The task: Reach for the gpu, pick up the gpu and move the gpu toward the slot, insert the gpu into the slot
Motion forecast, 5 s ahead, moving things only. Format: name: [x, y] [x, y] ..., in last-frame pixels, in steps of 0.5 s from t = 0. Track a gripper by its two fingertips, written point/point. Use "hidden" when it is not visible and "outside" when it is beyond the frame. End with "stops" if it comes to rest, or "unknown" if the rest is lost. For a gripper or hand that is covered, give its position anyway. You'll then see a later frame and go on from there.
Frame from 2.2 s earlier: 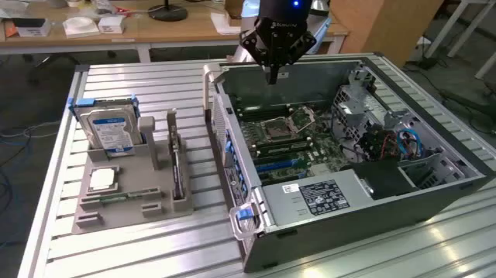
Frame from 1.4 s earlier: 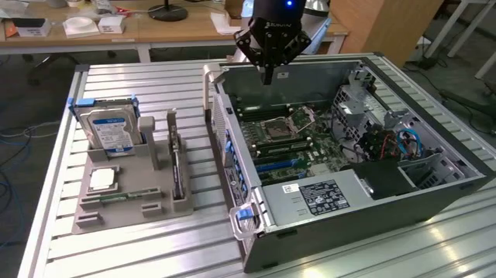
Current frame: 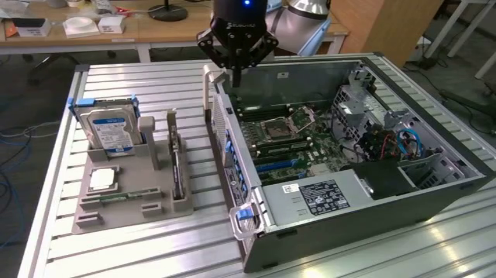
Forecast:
gripper: [229, 95]/[229, 95] [217, 96]/[217, 96] [204, 97]/[204, 97] [191, 98]/[191, 98] [179, 99]/[179, 99] [167, 100]/[167, 100] [153, 101]/[153, 101] [140, 102]/[140, 102] stops

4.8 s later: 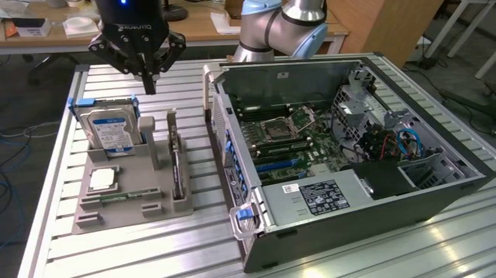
gripper: [140, 102]/[140, 102] [142, 102]/[138, 102] [149, 101]/[131, 102] [154, 101]/[125, 102] [154, 103]/[124, 105] [156, 109]/[126, 112] [157, 119]/[127, 121] [158, 128]/[127, 131] [159, 135]/[128, 138] [162, 139]/[132, 143] [165, 143]/[135, 147]

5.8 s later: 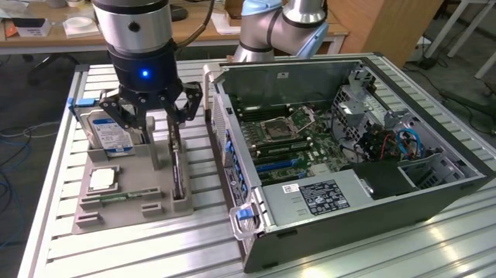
gripper: [166, 149]/[137, 153] [166, 152]/[138, 156] [166, 154]/[139, 158] [167, 157]/[139, 160] [168, 160]/[141, 163] [171, 164]/[144, 167] [174, 168]/[148, 172] [175, 171]/[149, 175] [176, 174]/[150, 178] stops

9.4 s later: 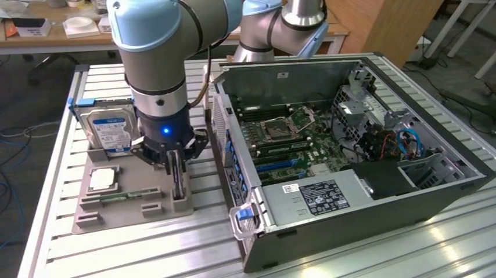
graphics card: [177, 171] [177, 171] [177, 171] [177, 171] [177, 171] [177, 171] [177, 171] [176, 168] [174, 161] [173, 155] [173, 150]
gripper: [172, 180]/[158, 182] [171, 180]/[157, 182] [171, 180]/[157, 182] [169, 180]/[160, 182] [169, 180]/[160, 182] [169, 180]/[160, 182] [169, 181]/[160, 182] [168, 177]/[159, 179] [168, 171]/[158, 172] [167, 165]/[157, 166] [166, 160]/[156, 161]

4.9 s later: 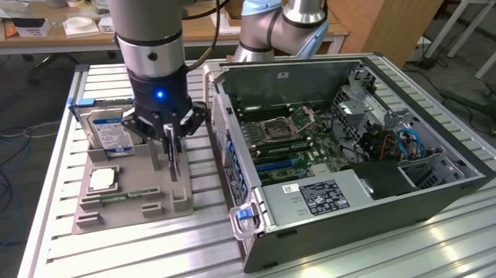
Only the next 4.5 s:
graphics card: [173, 151] [172, 145] [171, 140] [170, 135] [169, 130] [168, 123] [167, 118] [167, 114] [168, 113] [169, 111]
gripper: [166, 161]/[156, 162] [165, 156]/[155, 157] [165, 150]/[154, 152] [164, 146]/[154, 147] [164, 141]/[153, 141] [163, 134]/[152, 135] [163, 130]/[151, 130] [162, 127]/[151, 128] stops

